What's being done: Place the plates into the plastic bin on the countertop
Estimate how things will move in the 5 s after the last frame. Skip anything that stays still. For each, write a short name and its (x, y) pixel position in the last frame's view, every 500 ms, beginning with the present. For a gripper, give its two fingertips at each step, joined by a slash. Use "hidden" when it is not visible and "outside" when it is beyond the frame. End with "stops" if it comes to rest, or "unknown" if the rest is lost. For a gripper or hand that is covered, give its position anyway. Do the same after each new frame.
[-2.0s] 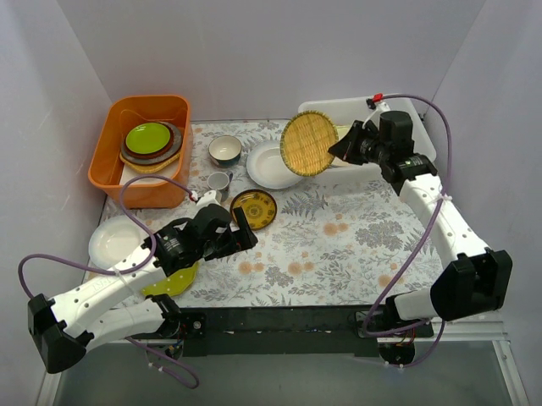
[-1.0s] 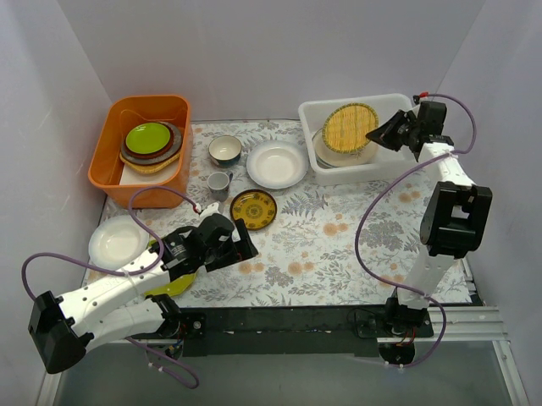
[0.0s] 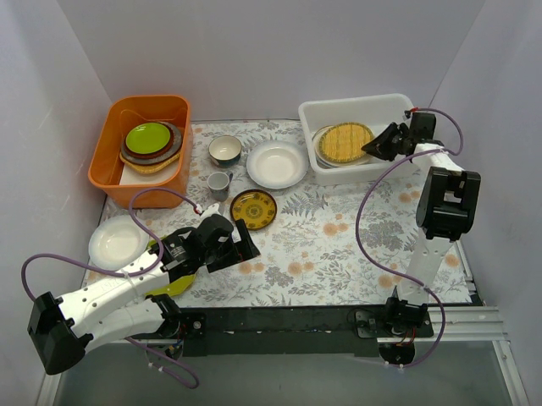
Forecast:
robot's right gripper: (364, 148)/(365, 150) (360, 146)/(369, 156) (367, 130)/(380, 142) (367, 126)/(381, 136) (332, 160)/(347, 166) (312, 203)/(327, 206) (324, 165)/(341, 170) (358, 134)/(373, 143) (360, 138)/(369, 147) (355, 137)/(362, 144) (354, 140)/(354, 140)

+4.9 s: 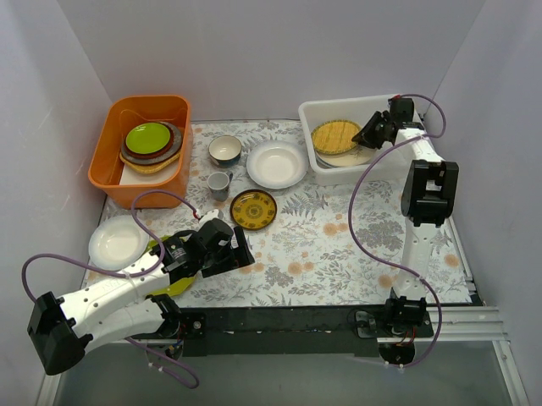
woven bamboo plate: (337, 137) (345, 141) (352, 144) (351, 144) (347, 144) (342, 142) (338, 140) stops
robot's left gripper: (224, 268)/(253, 259) (224, 267)/(253, 258) (225, 267)/(253, 258) (225, 267)/(254, 259) (225, 267)/(254, 258) (225, 265)/(254, 256) (224, 258)/(253, 249) (221, 259)/(250, 250) (220, 261)/(250, 251) (218, 250)/(247, 240) (195, 197)/(223, 184)
robot's right gripper: (353, 140)/(355, 142) (357, 142)/(357, 142) (375, 149)/(375, 149) (369, 149)/(372, 154) (369, 140)/(379, 152) (387, 122)/(400, 136) (375, 132)/(390, 143) (331, 180)/(346, 184) (295, 232)/(311, 233) (261, 260)/(277, 258) (224, 275)/(240, 271)

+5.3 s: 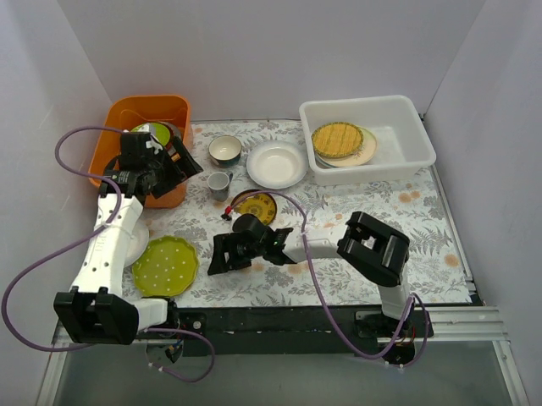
green polka-dot plate: (165, 266) (165, 266) (164, 266) (171, 266) (195, 266) (230, 260) (256, 241) (257, 229) (252, 227) (247, 224) (245, 222)
robot's left gripper: (176, 185)/(202, 169) (167, 183)/(193, 166) (169, 186)/(195, 170) (172, 193)/(197, 177) (174, 203)/(199, 187) (187, 221)/(209, 207) (200, 240)/(218, 228) (211, 238)/(225, 227) (233, 242)/(241, 236) (237, 235)/(240, 233) (235, 236)/(238, 233)
robot's right gripper: (209, 272)/(224, 268) (193, 266)/(206, 264) (194, 262)/(197, 262) (205, 263)/(205, 263) (227, 260)/(227, 260) (260, 258)/(260, 258) (291, 237)/(291, 237) (288, 237)/(288, 237) (278, 226)/(278, 226) (276, 225)/(282, 226) (273, 216)/(285, 218)

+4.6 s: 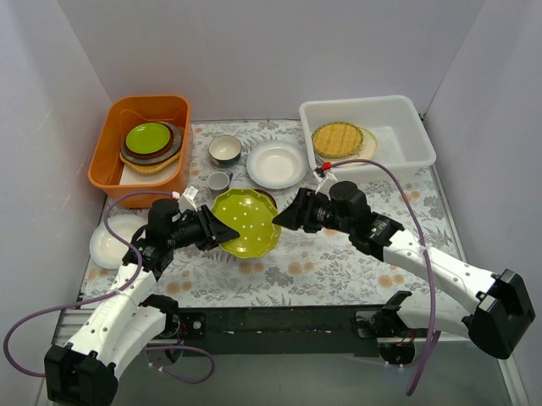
green polka-dot plate: (246, 223) (245, 222) (244, 221) (246, 221) (253, 222) (269, 214) (295, 188) (318, 166) (338, 148) (346, 138) (345, 139)
robot's left gripper: (236, 236)/(239, 233) (235, 236)/(238, 233) (236, 234)/(239, 231) (237, 234)/(240, 231) (231, 230)/(244, 221) (224, 229)/(241, 219) (213, 223)/(237, 215) (211, 220)/(239, 214) (216, 227)/(248, 226) (223, 233)/(254, 232) (223, 239)/(254, 237)
robot's right gripper: (274, 220)/(285, 221) (273, 221)/(286, 223) (266, 234)/(275, 238) (266, 230)/(266, 231) (273, 225)/(275, 226) (295, 215)/(298, 216) (320, 188)/(324, 189) (350, 157)/(354, 158) (367, 147)/(370, 149) stops

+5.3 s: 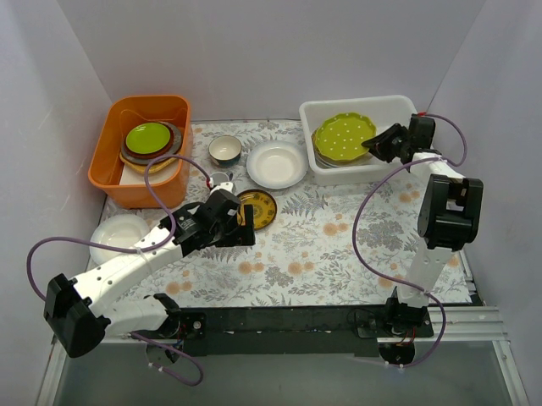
robot's right gripper: (364, 144)/(367, 147) (361, 143)/(365, 149) (363, 135)/(369, 145) (378, 124)/(389, 133) (347, 180)/(357, 187) (310, 211)/(319, 218) (302, 212)/(307, 223) (292, 192)/(293, 205) (288, 184)/(288, 193) (283, 180)/(282, 185) (280, 182)/(280, 182)

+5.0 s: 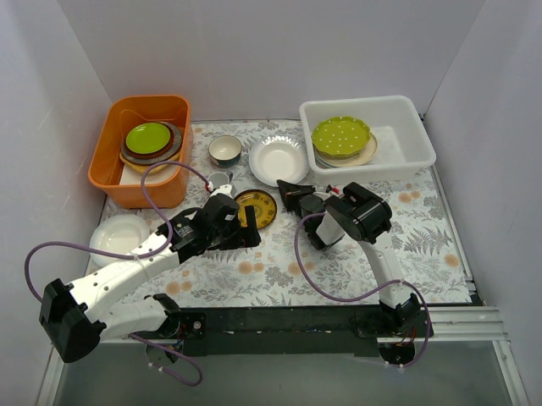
white deep plate: (279, 161) (277, 159) (273, 158) (272, 158) (272, 159) (271, 160) (274, 167) (277, 183) (278, 185) (281, 178) (297, 158)
robot's right gripper: (280, 182)/(280, 182) (277, 180)/(277, 180) (272, 177)/(272, 178) (275, 180)/(275, 180) (274, 177)/(274, 177) (275, 178)/(275, 178) (280, 187)/(280, 187) (282, 201)/(282, 201) (288, 207)/(288, 207) (298, 204)/(298, 204) (311, 185)/(311, 185)

